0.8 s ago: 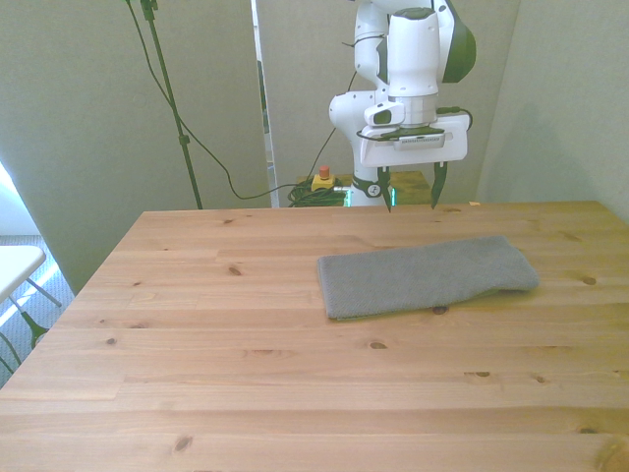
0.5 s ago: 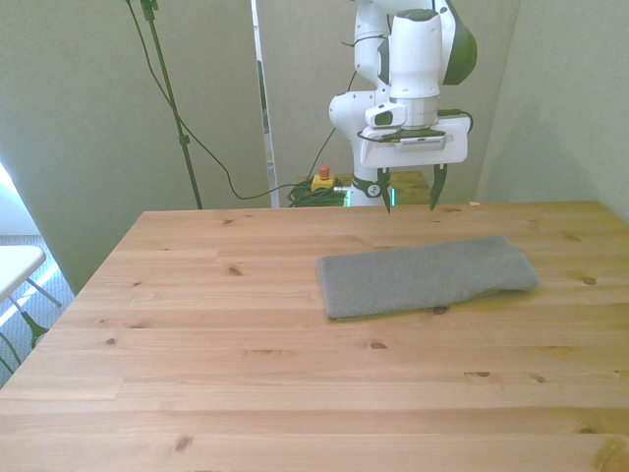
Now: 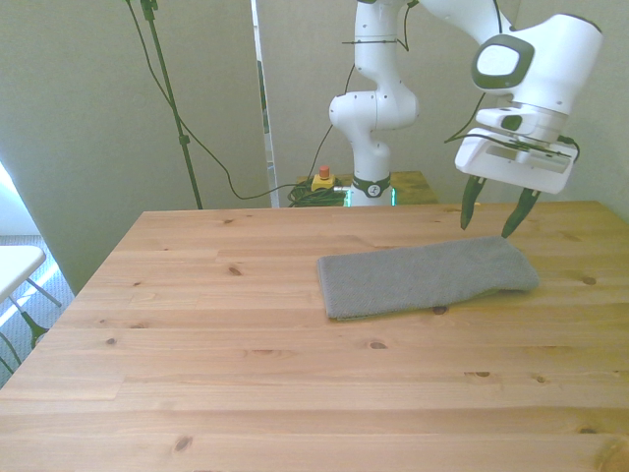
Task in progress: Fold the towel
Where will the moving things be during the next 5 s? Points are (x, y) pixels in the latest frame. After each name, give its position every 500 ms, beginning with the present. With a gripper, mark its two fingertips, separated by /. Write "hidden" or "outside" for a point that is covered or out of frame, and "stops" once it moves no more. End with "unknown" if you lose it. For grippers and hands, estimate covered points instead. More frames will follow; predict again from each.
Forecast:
gray towel: (426, 276) (426, 276) (426, 276) (426, 276) (426, 276) (426, 276) (416, 272) (399, 269) (369, 271) (340, 279) (326, 285)
gripper: (462, 218)/(500, 224) (515, 231)/(545, 244) (510, 243)/(537, 258) (494, 246)/(521, 263) (487, 248)/(511, 263) (486, 254)/(501, 263) (488, 247)/(491, 248) (433, 219)/(434, 219) (372, 211)/(373, 212) (336, 249)/(337, 249) (321, 252)/(322, 253)

